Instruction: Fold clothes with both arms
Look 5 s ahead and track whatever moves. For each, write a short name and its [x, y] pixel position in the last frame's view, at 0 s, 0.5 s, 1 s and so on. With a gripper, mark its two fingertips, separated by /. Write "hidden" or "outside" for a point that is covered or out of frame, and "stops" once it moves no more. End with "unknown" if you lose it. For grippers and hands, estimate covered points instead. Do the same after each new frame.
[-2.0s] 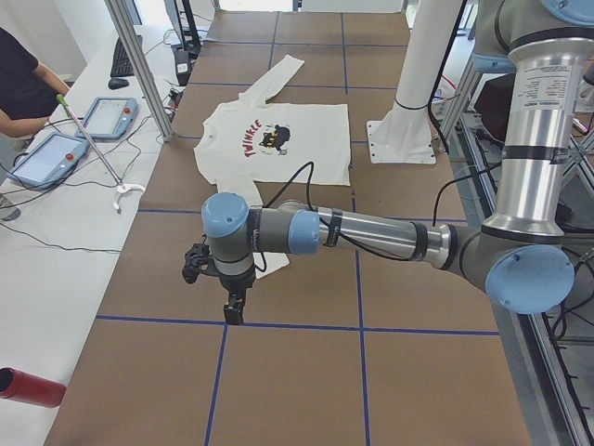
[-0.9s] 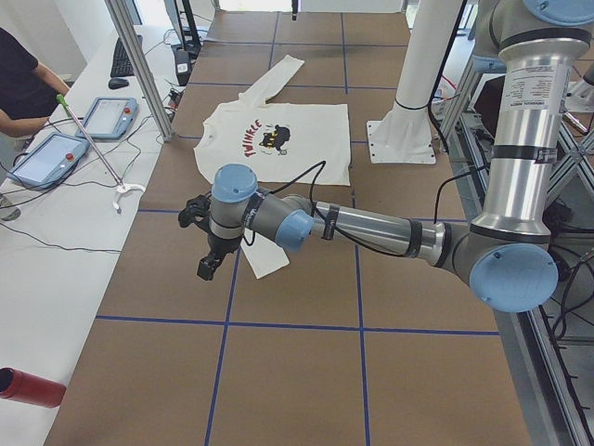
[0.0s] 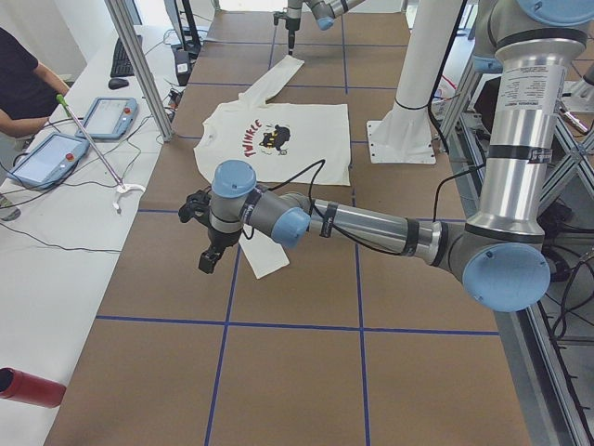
robot's right gripper: [291, 56]/[291, 49] [293, 60]/[293, 53] [294, 62]/[294, 55] [294, 63]/[295, 55] [294, 63]/[294, 60] [293, 62]/[293, 61] [285, 61]/[285, 61] [260, 69]/[260, 69] [232, 91]/[232, 91] [239, 127]/[239, 127] [241, 136]/[241, 136]

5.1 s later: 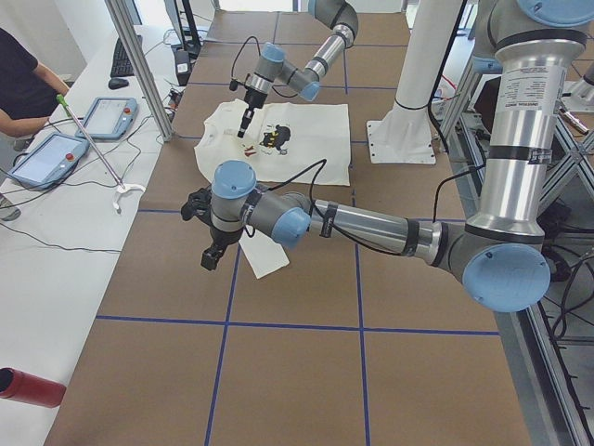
robot's left gripper: [213, 266]/[233, 242] [212, 266]/[232, 242] [220, 256]/[234, 230] [243, 251]/[247, 226] [257, 266]/[255, 242] [266, 280]/[263, 257] [269, 279]/[266, 256] [271, 278]/[268, 255] [270, 278]/[268, 257] stops
robot's right gripper: [240, 137]/[240, 137] [243, 147]/[244, 142] [241, 135]/[246, 127] [251, 96]/[255, 87] [265, 61]/[266, 52] [272, 48]/[271, 40] stops

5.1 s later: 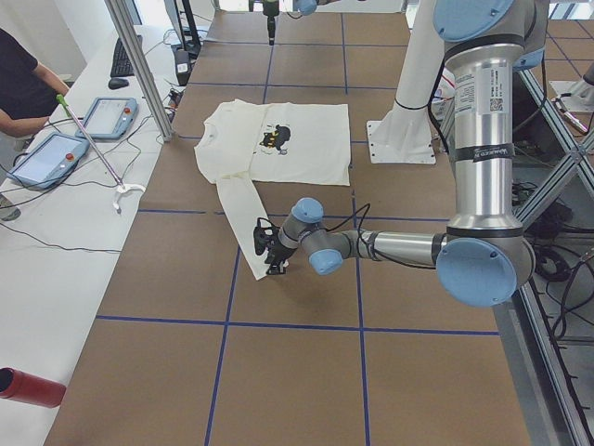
cream long-sleeve shirt with cat print: [266, 155] [266, 154] [266, 154] [267, 152] [269, 148] [272, 143] stops
robot's left gripper: [269, 274]/[267, 262] [267, 269]/[267, 263] [266, 255]/[266, 254] [254, 219]/[254, 218] [240, 162]/[240, 161] [235, 95]/[235, 94] [233, 81]/[233, 80] [241, 87]/[241, 87] [253, 87]/[253, 84] [252, 95]/[253, 79] [254, 120]/[257, 104]
robot's right gripper: [272, 46]/[272, 38] [272, 46]/[272, 38] [272, 45]/[272, 37] [274, 41]/[275, 33] [282, 33]/[283, 25] [286, 30]/[287, 21] [285, 29]/[287, 21] [285, 29]/[286, 21] [284, 30]/[285, 21] [283, 29]/[284, 21] [283, 41]/[286, 34]

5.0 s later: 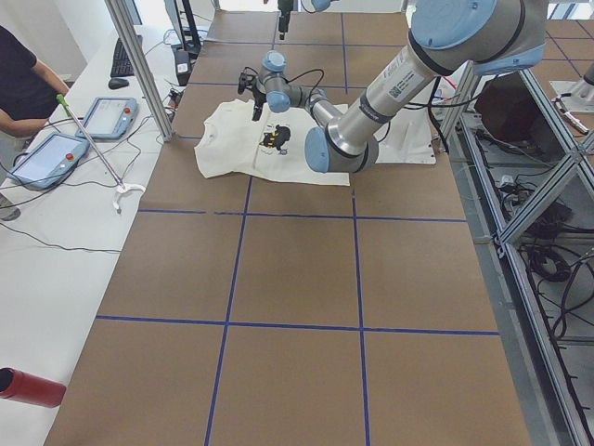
robot's left gripper: [254, 119]/[257, 103] [264, 143]/[271, 125] [275, 143]/[285, 125] [278, 143]/[287, 126] [278, 143]/[288, 125] [278, 143]/[288, 125] [278, 142]/[288, 124] [278, 141]/[289, 123] [278, 141]/[288, 123] [279, 143]/[289, 125] [292, 156]/[295, 137]
robot's right gripper: [283, 40]/[286, 33] [300, 67]/[305, 59] [327, 95]/[332, 86] [345, 106]/[348, 95] [348, 109]/[351, 98] [343, 109]/[346, 99] [341, 112]/[344, 102] [342, 111]/[344, 106] [343, 110]/[344, 106] [343, 107]/[343, 107] [342, 102]/[342, 102]

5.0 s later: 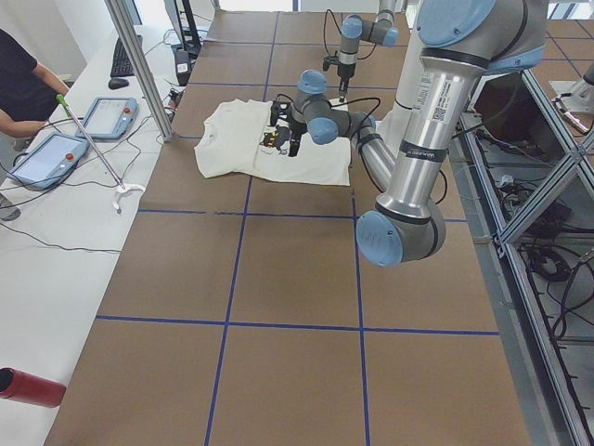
cream long-sleeve shirt with cat print: [275, 142] [275, 142] [275, 142] [276, 141] [276, 141] [276, 141] [276, 141] [276, 140] [276, 139] [287, 137] [299, 135]
robot's left gripper: [291, 156]/[294, 136] [324, 169]/[320, 151] [337, 184]/[332, 168] [341, 189]/[337, 174] [343, 189]/[339, 176] [344, 187]/[341, 178] [344, 187]/[342, 179] [346, 185]/[345, 181] [348, 178]/[348, 178] [356, 162]/[356, 162] [377, 147]/[377, 146]
robot's right gripper: [342, 103]/[342, 102] [340, 100]/[341, 100] [340, 100]/[340, 100] [339, 99]/[339, 99] [338, 99]/[338, 99] [337, 99]/[337, 98] [337, 98]/[337, 98] [336, 98]/[336, 98] [336, 98]/[336, 98] [342, 90]/[342, 90] [362, 76]/[362, 76]

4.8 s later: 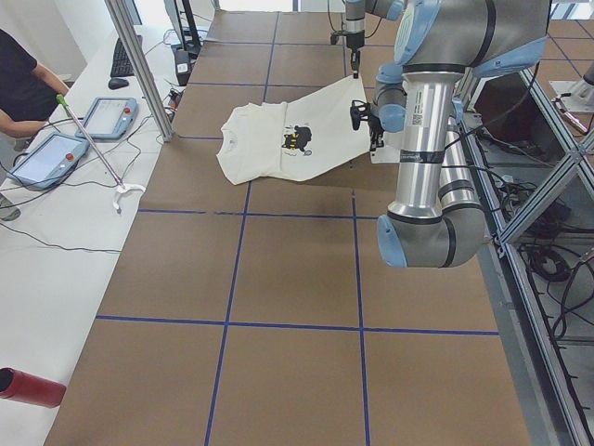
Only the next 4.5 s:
cream long-sleeve shirt with cat print: [296, 136] [305, 135] [297, 136] [286, 139] [279, 140] [277, 140] [274, 140] stops
robot's left gripper: [370, 151]/[370, 151] [383, 141]/[383, 140] [361, 136]/[361, 136] [315, 137]/[315, 137] [288, 144]/[288, 144] [267, 151]/[267, 151] [244, 161]/[244, 161] [239, 169]/[239, 168] [240, 168]/[240, 167] [239, 170]/[240, 163]
robot's right gripper: [355, 80]/[355, 80] [364, 74]/[364, 74] [336, 70]/[336, 70] [302, 72]/[302, 72] [279, 75]/[279, 75] [265, 80]/[265, 80] [262, 86]/[262, 85] [257, 90]/[257, 90] [254, 92]/[255, 91] [253, 94]/[257, 89]

